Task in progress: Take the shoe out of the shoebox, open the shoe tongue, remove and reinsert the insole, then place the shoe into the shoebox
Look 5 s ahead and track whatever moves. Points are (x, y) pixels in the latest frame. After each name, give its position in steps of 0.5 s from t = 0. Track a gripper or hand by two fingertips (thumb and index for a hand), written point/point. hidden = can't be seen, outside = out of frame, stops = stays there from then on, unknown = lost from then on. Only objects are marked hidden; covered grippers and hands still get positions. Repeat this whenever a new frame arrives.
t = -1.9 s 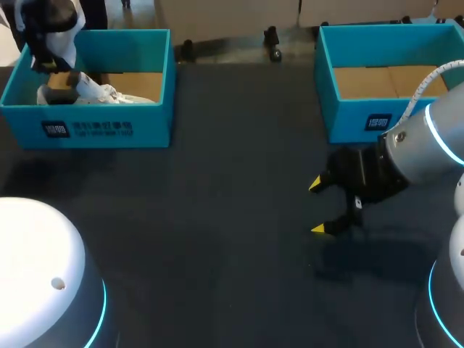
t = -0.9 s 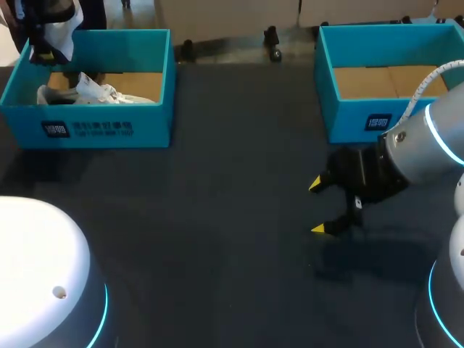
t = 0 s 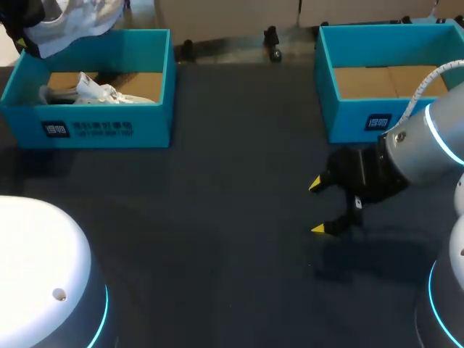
white and beige sneaker: (67, 18) (75, 17) (74, 16) (73, 22) (79, 34) (88, 44) (97, 54) (104, 63) (108, 68) (110, 73) (109, 73)
robot's left gripper: (34, 35)/(23, 42) (30, 27)/(17, 31) (28, 26)/(16, 29) (25, 28)/(13, 30) (32, 36)/(20, 38) (42, 48)/(31, 50) (54, 61)/(43, 63) (65, 68)/(54, 70) (70, 74)/(59, 75) (72, 81)/(62, 82) (76, 81)/(56, 83)

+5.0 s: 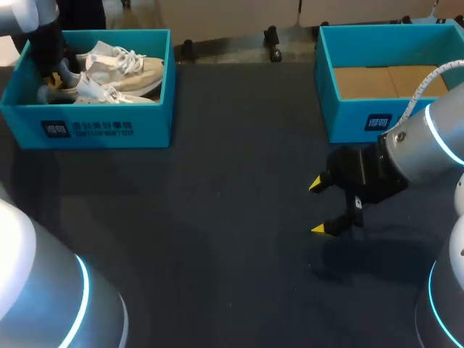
hand on the left: outside outside outside outside outside (41, 13)/(38, 24) (52, 17)/(48, 27) (62, 23)/(57, 32) (72, 28)/(66, 36) (101, 31)/(94, 40) (132, 30)/(124, 40)
hand on the right: outside outside outside outside outside outside outside outside outside (194, 36)/(199, 44) (220, 43)/(223, 50)
robot's left gripper: (76, 81)/(56, 83) (80, 71)/(50, 75) (72, 63)/(41, 65) (59, 61)/(26, 64) (57, 62)/(23, 65) (42, 72)/(7, 73) (42, 82)/(8, 84) (46, 90)/(23, 91) (51, 98)/(30, 98) (55, 106)/(35, 106) (56, 112)/(41, 111)

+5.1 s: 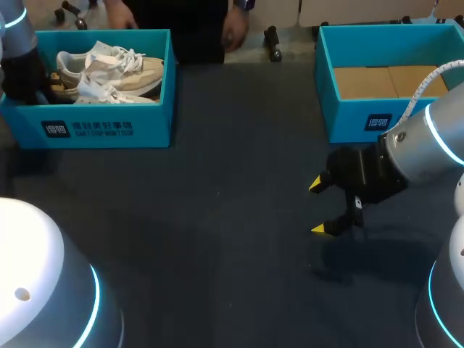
white sneaker with black logo: (96, 102) (95, 99) (86, 79) (77, 59) (70, 46) (66, 43) (63, 50) (62, 67) (71, 88) (89, 115) (107, 143)
hand on the left: (137, 30)/(129, 40) (120, 30)/(113, 39) (119, 27)/(110, 36) (118, 24)/(106, 32) (109, 22)/(98, 30) (97, 20)/(90, 30) (106, 16)/(101, 27) (126, 6)/(125, 22) (124, 22)/(111, 30) (121, 25)/(105, 32) (117, 28)/(99, 34)
hand on the right: (223, 43)/(227, 51) (210, 49)/(215, 57) (197, 39)/(202, 52) (184, 29)/(188, 48) (190, 29)/(194, 46) (211, 42)/(214, 51) (209, 46)/(213, 56) (207, 45)/(212, 55) (173, 38)/(160, 45) (170, 38)/(161, 52) (166, 39)/(162, 59)
robot's left gripper: (53, 112)/(42, 112) (48, 110)/(42, 110) (38, 87)/(32, 87) (24, 63)/(17, 63) (13, 51)/(6, 50) (12, 51)/(5, 50) (2, 54)/outside outside (5, 98)/outside (17, 124)/(8, 123) (37, 150)/(28, 149)

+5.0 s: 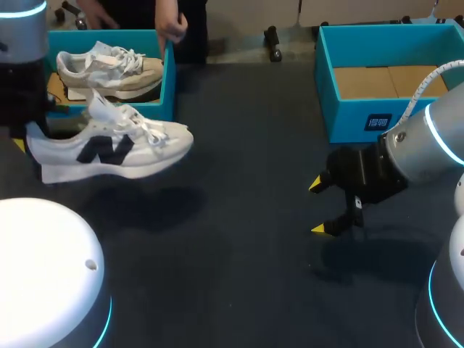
white sneaker with black logo: (107, 143) (134, 171) (160, 198) (184, 215) (197, 229) (205, 233) (213, 238) (219, 241) stops
hand on the left: (117, 28)/(99, 34) (103, 27)/(88, 34) (92, 26)/(78, 33) outside (59, 18)/(51, 31) (61, 22)/(53, 36) (64, 25)/(56, 40) (66, 27)/(57, 42) (65, 22)/(55, 34) (64, 17)/(53, 27) (92, 17)/(101, 30)
hand on the right: (166, 39)/(162, 59) (162, 40)/(162, 62) (156, 35)/(160, 54) (130, 12)/(140, 14) (98, 26)/(110, 41) (128, 25)/(141, 38) (159, 23)/(172, 35) (185, 23)/(199, 33) (193, 27)/(205, 37) (201, 30)/(212, 41) (215, 42)/(221, 53)
robot's left gripper: (37, 150)/(28, 149) (59, 178)/(50, 177) (86, 199)/(77, 197) (111, 213)/(102, 211) (124, 225)/(116, 224) (134, 239)/(126, 238) (145, 237)/(138, 236) (153, 235)/(146, 233) (172, 230)/(137, 226) (167, 212)/(126, 213) (159, 191)/(118, 200)

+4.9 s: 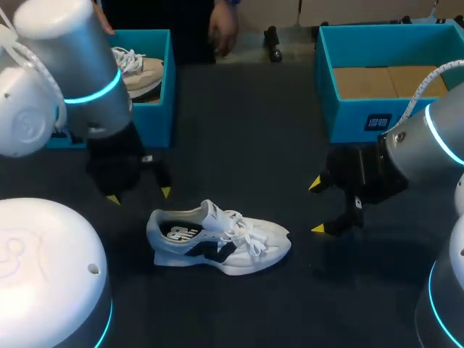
hand on the left: (101, 19)/(114, 33) (58, 9)/(52, 17) (94, 10)/(88, 17) outside outside outside outside outside outside outside outside
hand on the right: (211, 41)/(217, 54) (232, 43)/(236, 52) (186, 50)/(191, 59) (88, 25)/(98, 33) (6, 51)/(13, 59) outside outside (67, 22)/(77, 30) outside outside outside
robot's left gripper: (163, 194)/(122, 200) (137, 185)/(97, 201) (110, 187)/(73, 210) (108, 189)/(70, 213) (105, 189)/(72, 219) (102, 189)/(82, 220) (103, 198)/(90, 230) (105, 203)/(96, 236) (107, 205)/(101, 238) (127, 212)/(123, 245) (147, 218)/(145, 252)

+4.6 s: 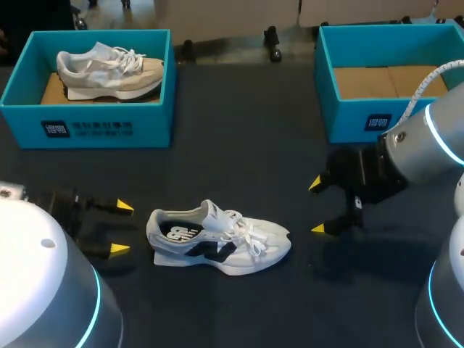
white sneaker with black logo: (218, 241) (218, 242) (218, 242) (218, 242) (218, 242) (222, 234) (226, 231) stops
robot's left gripper: (132, 214)/(128, 247) (151, 220)/(148, 254) (166, 225)/(163, 259) (175, 226)/(173, 260) (176, 229)/(175, 260) (179, 223)/(180, 253) (185, 221)/(186, 251) stops
robot's right gripper: (316, 231)/(313, 194) (316, 231)/(313, 194) (316, 231)/(313, 194) (316, 231)/(313, 194) (316, 231)/(313, 194) (316, 231)/(313, 194) (316, 231)/(313, 194) (316, 231)/(313, 194) (312, 223)/(314, 187) (281, 208)/(284, 173) (247, 198)/(263, 168)

